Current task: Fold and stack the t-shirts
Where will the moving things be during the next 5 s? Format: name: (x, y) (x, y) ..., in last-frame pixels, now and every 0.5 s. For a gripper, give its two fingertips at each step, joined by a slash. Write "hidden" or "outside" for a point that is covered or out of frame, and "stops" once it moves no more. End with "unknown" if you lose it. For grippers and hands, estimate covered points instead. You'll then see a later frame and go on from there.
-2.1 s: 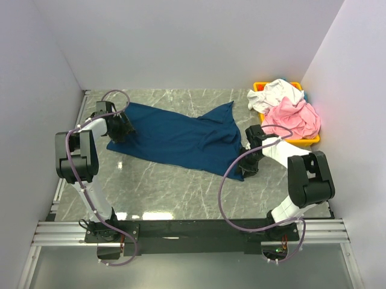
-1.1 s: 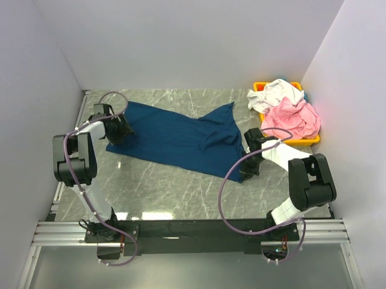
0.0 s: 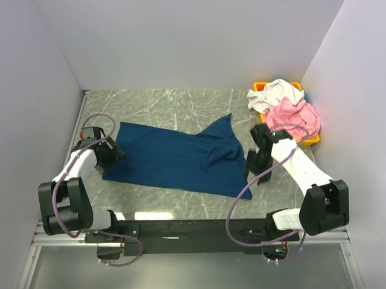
robot's left gripper: (111, 168)/(124, 157) (121, 156)/(134, 146) (123, 160)/(135, 150) (123, 162)/(136, 152) (123, 162)/(136, 152) (123, 163)/(136, 153) (124, 163)/(137, 153) (130, 158)/(143, 150) stops
robot's right gripper: (245, 180)/(257, 184) (214, 144)/(222, 145) (209, 151)/(216, 152) (212, 151)/(214, 151) (211, 149)/(211, 149) (200, 147)/(200, 147) (196, 145)/(205, 145) (223, 136)/(232, 138) (220, 140)/(228, 142) (223, 143)/(223, 143) (224, 133)/(227, 133)

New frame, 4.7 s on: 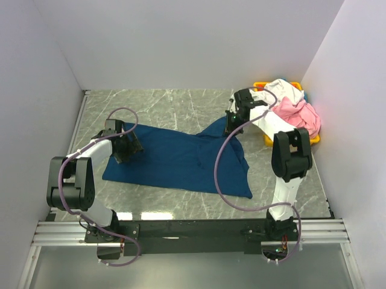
dark blue t-shirt: (183, 160) (183, 159) (183, 159) (183, 159) (182, 159) (182, 160) (181, 162) (181, 166) (183, 169) stops
robot's left gripper: (130, 159)/(143, 151) (130, 160)/(143, 152) (126, 160)/(140, 152) (124, 163)/(139, 155) (121, 162)/(136, 154) (121, 162)/(134, 153) (119, 164)/(131, 155) (117, 176)/(130, 164) (111, 146)/(124, 134) (115, 140)/(128, 131) (115, 138)/(128, 130)
robot's right gripper: (223, 136)/(223, 136) (228, 139)/(234, 140) (237, 161)/(244, 162) (242, 185)/(249, 187) (243, 195)/(250, 198) (244, 194)/(245, 194) (248, 187)/(248, 187) (255, 199)/(255, 199) (241, 155)/(252, 159) (223, 138)/(231, 140) (221, 133)/(228, 135)

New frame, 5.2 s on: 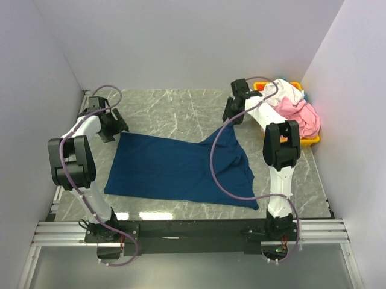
dark blue t-shirt: (183, 169) (183, 169) (183, 169) (183, 169) (183, 169) (184, 168) (187, 152) (188, 148) (186, 149) (184, 152) (183, 155)
robot's left gripper: (115, 139)/(128, 130) (116, 138)/(129, 130) (117, 138)/(130, 130) (118, 135)/(129, 129) (121, 134)/(127, 131) (125, 131)/(125, 131) (129, 113)/(129, 113) (131, 109)/(131, 109) (124, 111)/(124, 111) (122, 119)/(122, 119) (119, 128)/(119, 128)
robot's right gripper: (225, 121)/(232, 124) (230, 122)/(237, 124) (232, 123)/(233, 123) (232, 122)/(232, 122) (232, 124)/(232, 124) (232, 120)/(232, 120) (242, 99)/(242, 99) (244, 105)/(244, 105) (248, 114)/(248, 114) (242, 149)/(242, 149) (241, 157)/(241, 157)

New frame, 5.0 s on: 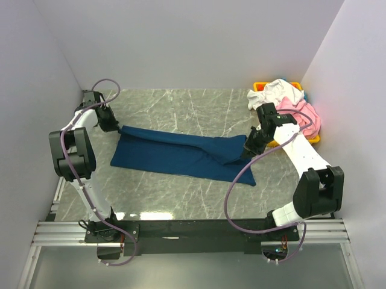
robot's left gripper: (119, 128)/(119, 128) (117, 131)/(117, 131) (109, 138)/(120, 131) (111, 135)/(123, 129) (111, 134)/(123, 128) (112, 136)/(123, 129) (112, 136)/(123, 129) (112, 136)/(123, 129) (112, 136)/(124, 129) (112, 136)/(123, 129) (130, 126)/(141, 119)
robot's right gripper: (241, 157)/(241, 157) (241, 160)/(241, 160) (238, 154)/(246, 156) (204, 166)/(210, 165) (214, 170)/(220, 169) (222, 166)/(228, 165) (223, 166)/(223, 166) (217, 166)/(217, 166) (211, 173)/(211, 173) (201, 168)/(208, 167) (236, 141)/(244, 143)

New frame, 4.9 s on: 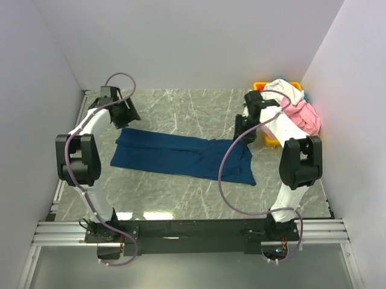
robot's left gripper: (128, 125)/(140, 119) (133, 133)/(143, 126) (130, 136)/(140, 128) (126, 139)/(136, 129) (123, 133)/(134, 124) (145, 136)/(157, 130) (144, 144)/(156, 138) (139, 159)/(152, 151) (138, 155)/(151, 147) (132, 155)/(146, 147) (145, 141)/(159, 137)
robot's right gripper: (233, 142)/(241, 144) (239, 140)/(247, 142) (243, 142)/(243, 142) (246, 145)/(246, 145) (246, 137)/(252, 140) (229, 142)/(236, 143) (226, 145)/(232, 147) (223, 139)/(230, 141) (216, 126)/(222, 128) (221, 136)/(227, 138) (232, 140)/(238, 142)

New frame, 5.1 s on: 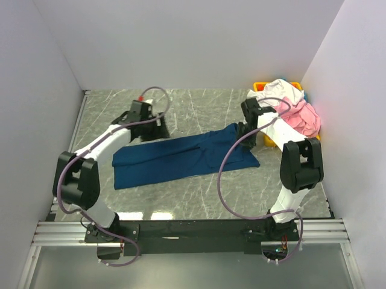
robot's left gripper: (156, 139)/(170, 136) (193, 145)/(205, 146) (198, 153)/(209, 152) (200, 159)/(211, 158) (205, 165)/(213, 165) (208, 166)/(213, 165) (211, 166)/(213, 166) (210, 165)/(210, 165) (205, 163)/(205, 163) (194, 162)/(205, 161) (171, 142)/(180, 138)
robot's right gripper: (236, 149)/(242, 151) (241, 156)/(245, 157) (241, 157)/(243, 158) (242, 158)/(242, 158) (243, 159)/(243, 159) (243, 159)/(243, 159) (243, 161)/(243, 161) (243, 161)/(243, 161) (242, 165)/(242, 165) (241, 161)/(247, 163) (231, 140)/(236, 142)

